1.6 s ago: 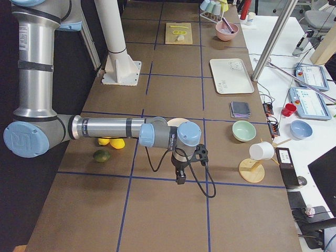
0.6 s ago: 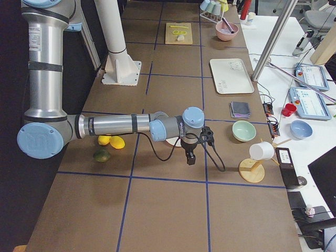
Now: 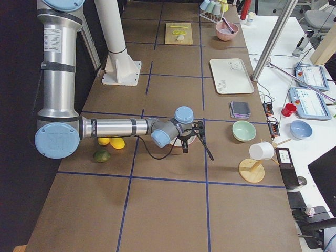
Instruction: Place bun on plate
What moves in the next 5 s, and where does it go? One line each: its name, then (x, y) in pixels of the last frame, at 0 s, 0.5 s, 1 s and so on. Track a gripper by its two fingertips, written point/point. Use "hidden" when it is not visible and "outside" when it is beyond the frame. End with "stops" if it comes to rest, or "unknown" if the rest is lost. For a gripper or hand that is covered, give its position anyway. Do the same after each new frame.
round cream plate: (180, 132) (180, 131) (180, 129) (183, 110) (186, 90) (182, 79) (180, 73) stops
left gripper: (186, 153)/(185, 148) (185, 150)/(184, 145) (184, 147)/(184, 143) (189, 128)/(188, 124) (192, 106)/(190, 103) (185, 92)/(184, 89) (181, 83)/(180, 81) (185, 87)/(185, 83) (195, 104)/(195, 101) (190, 139)/(190, 135) (185, 175)/(185, 170)

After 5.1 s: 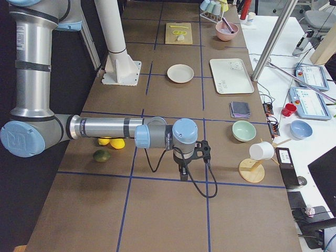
small white bun: (181, 38) (181, 38) (181, 38) (181, 38) (181, 38) (183, 39) (184, 40) (183, 49) (181, 59) (179, 69) (178, 73)
left gripper: (184, 181)/(184, 176) (180, 183)/(180, 179) (178, 185)/(178, 180) (177, 185)/(177, 181) stops
right gripper: outside outside outside outside (182, 39)/(182, 36) (183, 41)/(183, 38) (184, 42)/(185, 39) (183, 51)/(184, 47) (182, 61)/(182, 58) (180, 72)/(180, 68) (181, 61)/(182, 57)

